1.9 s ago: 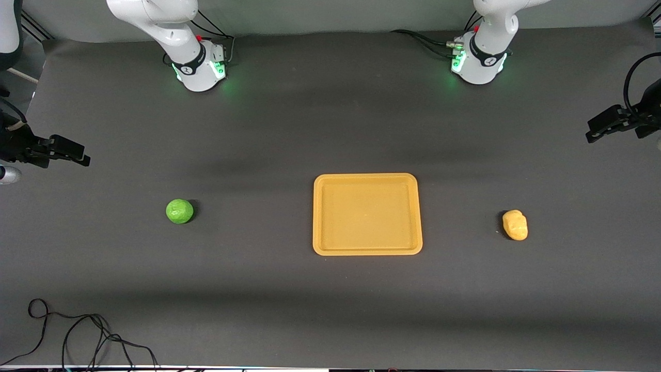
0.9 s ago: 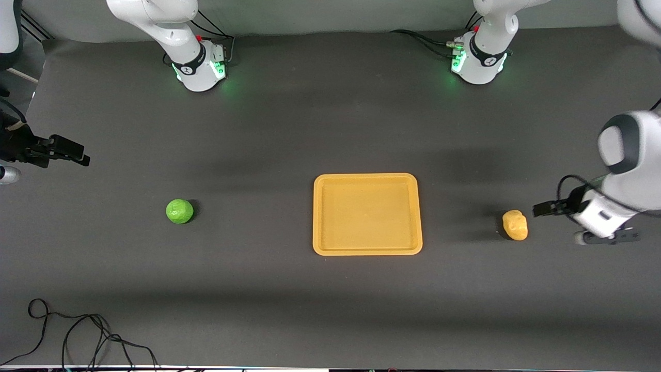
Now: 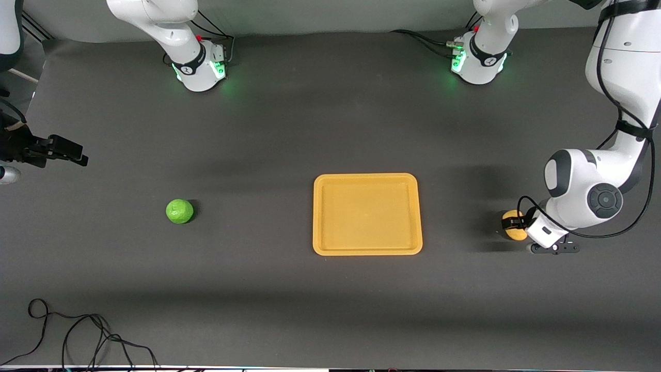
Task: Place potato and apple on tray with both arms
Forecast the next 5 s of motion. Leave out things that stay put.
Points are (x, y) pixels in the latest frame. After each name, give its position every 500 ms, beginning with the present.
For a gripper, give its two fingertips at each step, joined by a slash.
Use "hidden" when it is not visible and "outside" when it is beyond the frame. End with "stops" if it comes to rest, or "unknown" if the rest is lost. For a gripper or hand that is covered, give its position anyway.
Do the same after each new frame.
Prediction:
yellow potato: (515, 224) (518, 224) (474, 211) hidden hidden hidden hidden (399, 212) stops
robot's left gripper: (506, 227)/(530, 226) (511, 226)/(529, 225) (472, 212)/(493, 214) (405, 213)/(424, 213) (389, 213)/(406, 213) (390, 214)/(408, 212) (389, 217)/(417, 215) (443, 216)/(478, 209) (539, 194)/(580, 189) (563, 168)/(604, 161) (558, 156)/(599, 148)
robot's right gripper: (47, 164)/(85, 162) (47, 164)/(85, 162) (48, 164)/(86, 162) (49, 164)/(87, 162) (71, 167)/(110, 162) (77, 170)/(114, 166) (100, 194)/(135, 190) (141, 211)/(171, 208) (159, 216)/(186, 213) (164, 216)/(190, 213) (168, 215)/(187, 213)

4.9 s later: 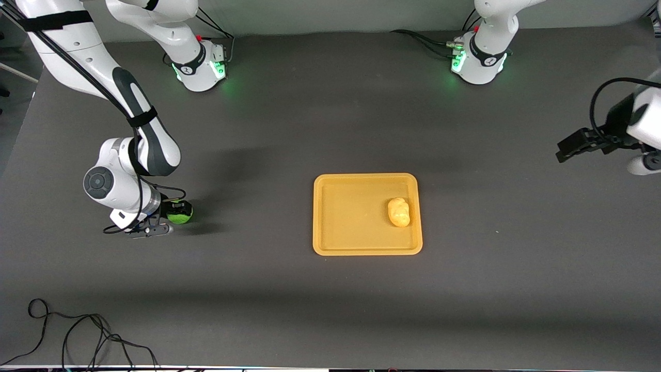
green apple: (180, 211) (154, 209) (120, 194) (194, 195) (271, 197) (348, 199) (354, 203) (355, 208) stops
robot's left gripper: (560, 158)/(601, 150) (567, 149)/(610, 144) (568, 150)/(611, 144) (563, 148)/(606, 144) (570, 145)/(614, 142) stops
robot's right gripper: (169, 215)/(188, 213) (142, 212)/(163, 210) (103, 199)/(131, 195) (226, 196)/(254, 196) (323, 182)/(349, 180) (340, 203)/(362, 201) (342, 208)/(363, 206) (345, 212)/(366, 209) (342, 214)/(369, 211) (329, 206)/(361, 204) (257, 185)/(296, 187)

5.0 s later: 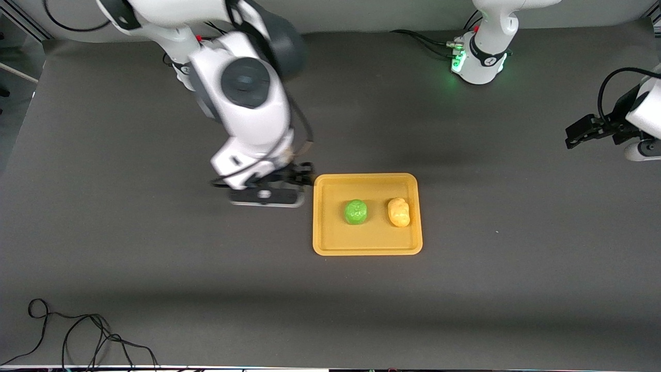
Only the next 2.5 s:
robot's right gripper: (261, 186)/(299, 188) (148, 179)/(189, 179) (65, 163)/(104, 161) (49, 162)/(89, 162) stops

